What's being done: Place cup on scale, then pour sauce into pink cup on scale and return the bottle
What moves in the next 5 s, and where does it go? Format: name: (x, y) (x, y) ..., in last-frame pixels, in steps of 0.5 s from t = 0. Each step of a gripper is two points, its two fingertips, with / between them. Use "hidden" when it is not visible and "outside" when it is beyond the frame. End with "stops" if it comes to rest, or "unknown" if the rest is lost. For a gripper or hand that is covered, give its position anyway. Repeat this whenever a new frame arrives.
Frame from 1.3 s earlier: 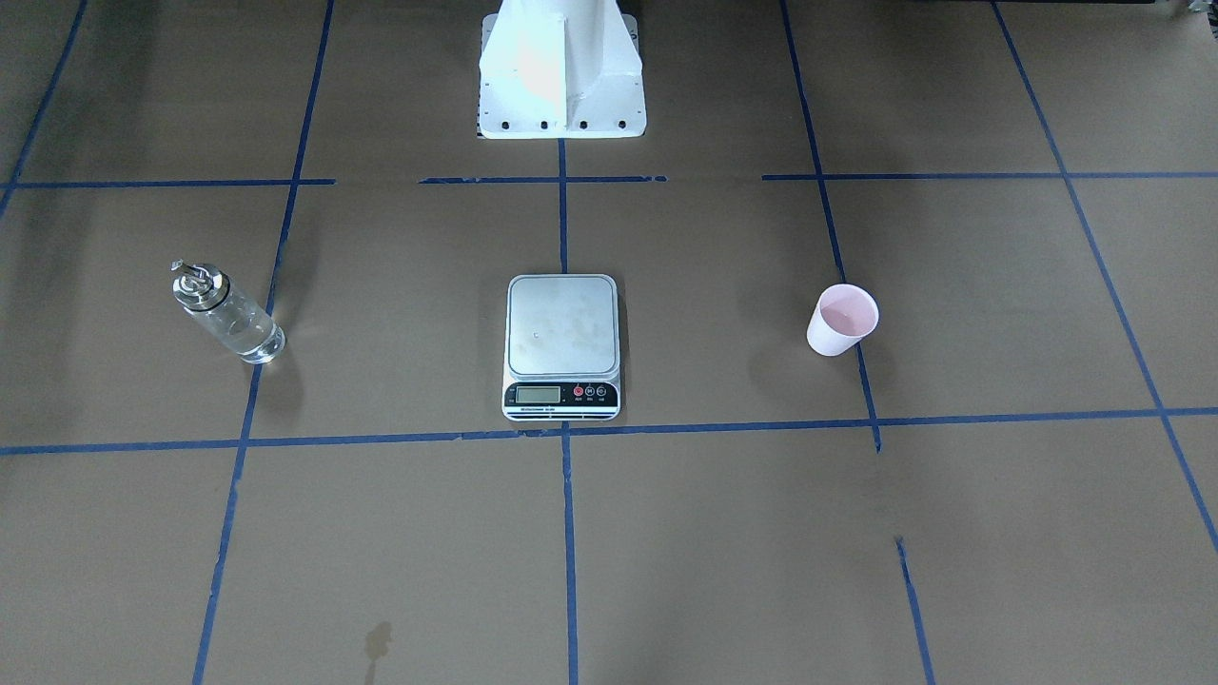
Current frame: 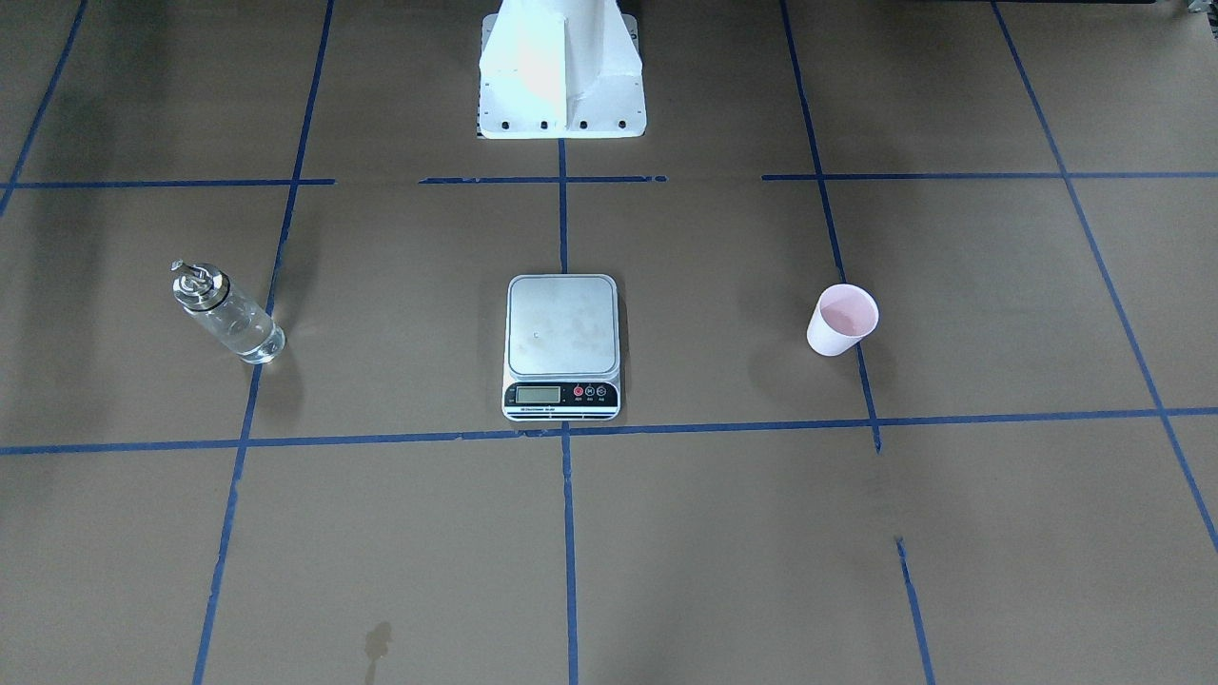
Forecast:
pink cup: (841, 320) (841, 320) (841, 320) (841, 320) (841, 320) (841, 320) (841, 320) (841, 320) (787, 305) (732, 291) (678, 283)
robot's left gripper: outside outside outside (1194, 289)/(1116, 264) (996, 273)/(930, 258) (938, 292)/(872, 284) (914, 305)/(853, 298) (890, 311)/(843, 305) (864, 313)/(853, 312) (825, 304)/(823, 303) (701, 273)/(699, 273)
robot's right gripper: outside outside outside (28, 336)/outside (25, 342)/outside (20, 346)/outside (18, 345)/outside (16, 346)/outside (16, 345)/outside (17, 347)/outside (9, 371)/outside

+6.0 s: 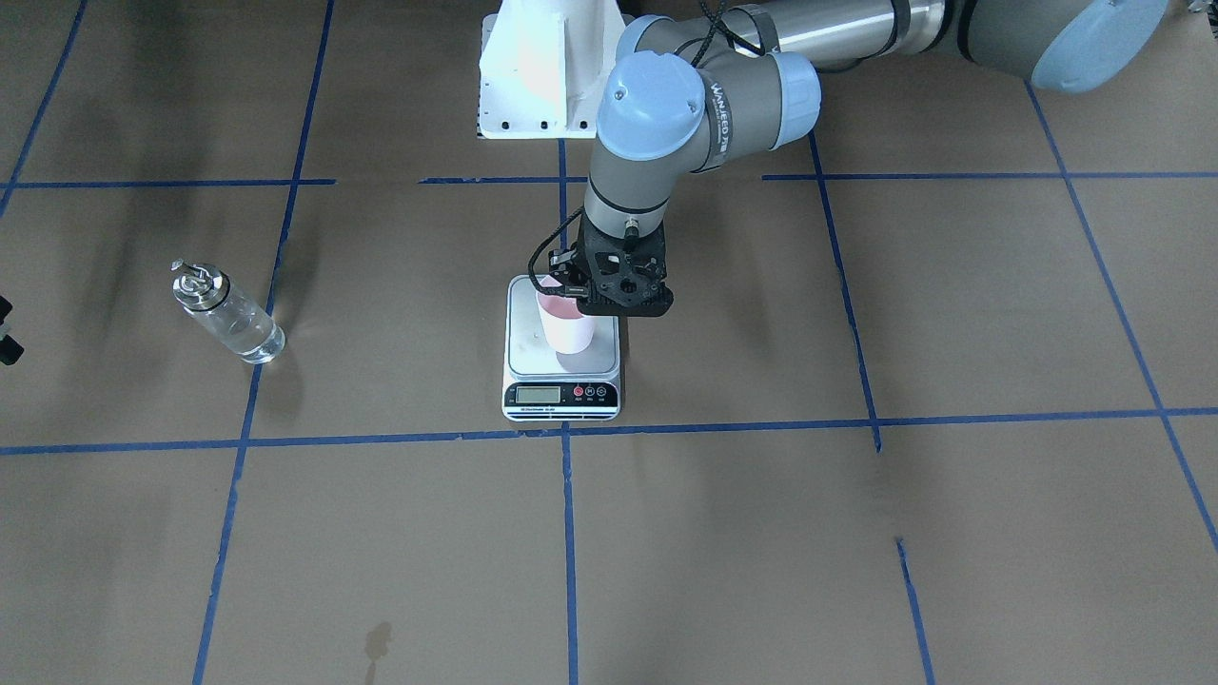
robot's left gripper: (594, 304)/(592, 304) (587, 298)/(584, 298) (603, 296)/(567, 295) (626, 273)/(571, 268) (773, 264)/(718, 258) (971, 299)/(910, 287) (1016, 301)/(951, 288) (1015, 297)/(947, 283) (1010, 295)/(942, 280) stops
robot's right gripper: (13, 371)/outside (12, 370)/outside (13, 369)/outside (8, 366)/outside (12, 351)/outside (27, 269)/outside (46, 228)/outside (130, 233)/(64, 256) (212, 238)/(146, 259) (259, 245)/(189, 265) (262, 260)/(193, 274)

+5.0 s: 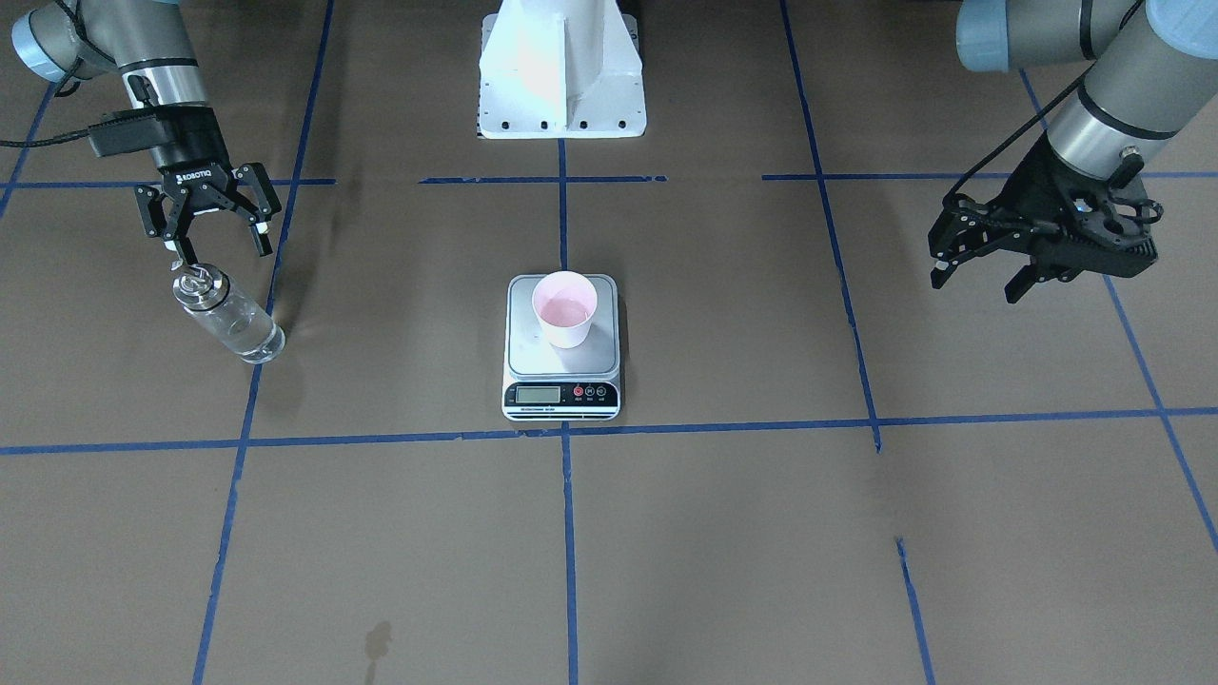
robot's right gripper: (262, 262)/(193, 276) (259, 283)/(190, 294) (273, 300)/(203, 308) (267, 311)/(197, 317) (280, 324)/(210, 329) (279, 328)/(209, 333) (280, 333)/(210, 337) (275, 337)/(205, 340) (275, 339)/(203, 342) (272, 342)/(200, 345) (274, 346)/(211, 349)

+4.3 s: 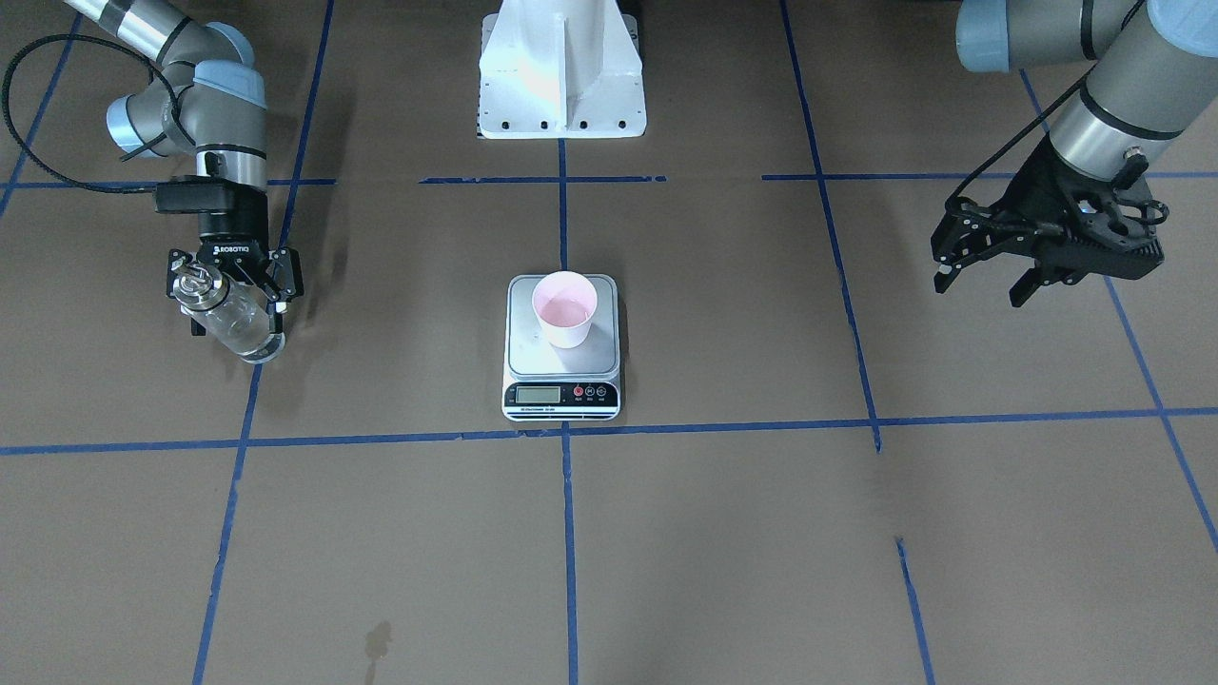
clear glass bottle with metal spout: (230, 316) (234, 316) (233, 316) (227, 313) (233, 302) (291, 292) (348, 287) (405, 289) (403, 297) (409, 300) (422, 299)
robot's right gripper: (273, 341)/(200, 344) (275, 345)/(207, 348) (264, 349)/(214, 353) (258, 347)/(209, 353) (269, 325)/(217, 334) (335, 319)/(281, 331) (391, 315)/(335, 329) (443, 321)/(388, 336) (430, 343)/(373, 347) (426, 336)/(375, 332) (434, 336)/(393, 330)

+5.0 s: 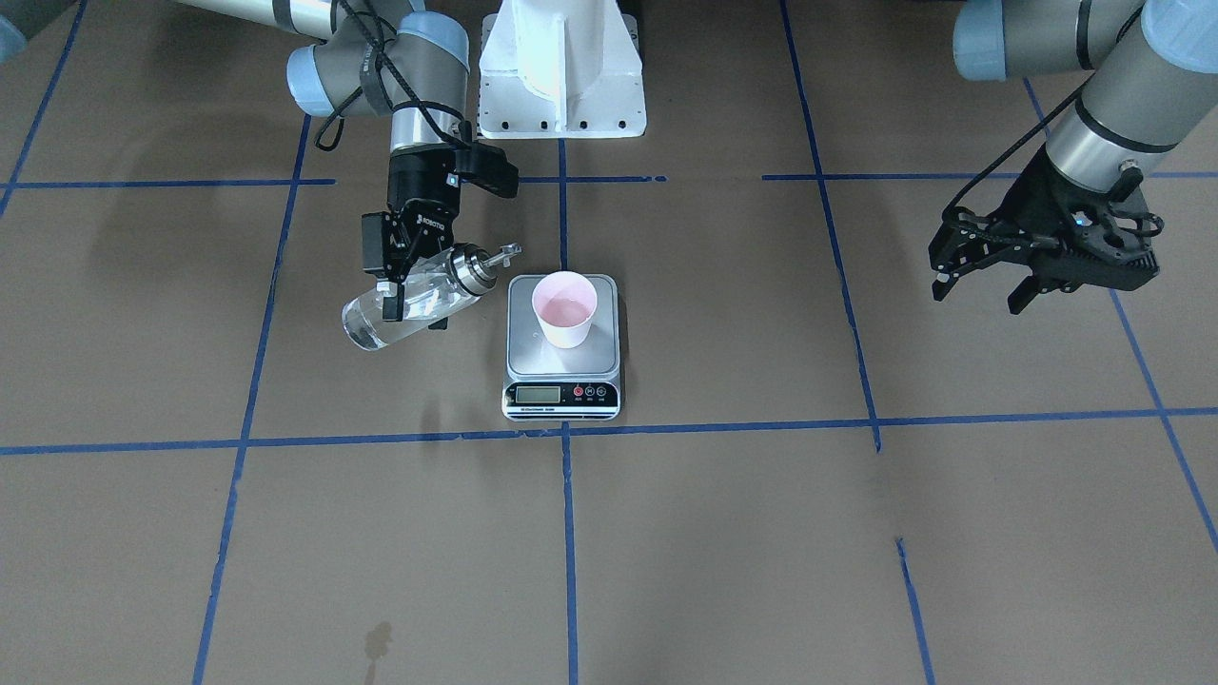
robot's right gripper: (435, 336)/(395, 330) (437, 336)/(403, 329) (440, 342)/(410, 335) (438, 350)/(413, 341) (438, 354)/(418, 341) (433, 350)/(421, 333) (429, 348)/(422, 330) (425, 347)/(421, 328) (422, 349)/(419, 329) (429, 342)/(416, 319) (434, 344)/(411, 324)

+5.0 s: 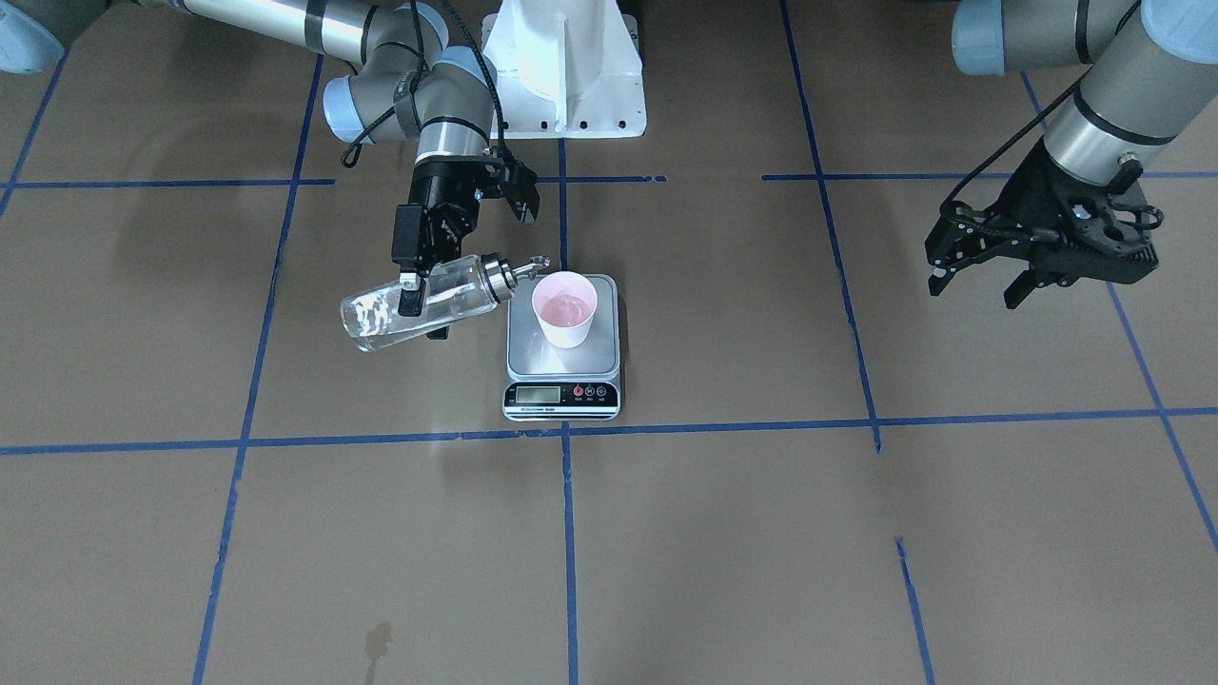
clear glass bottle with metal spout: (432, 303) (417, 290) (401, 277) (358, 277) (323, 287) (297, 300) (272, 314) (267, 318) stops
robot's right gripper: (435, 344)/(411, 324) (452, 335)/(409, 325) (435, 316)/(380, 314) (392, 316)/(333, 318) (341, 331)/(283, 335) (314, 343)/(258, 345) (300, 354)/(245, 355) stops

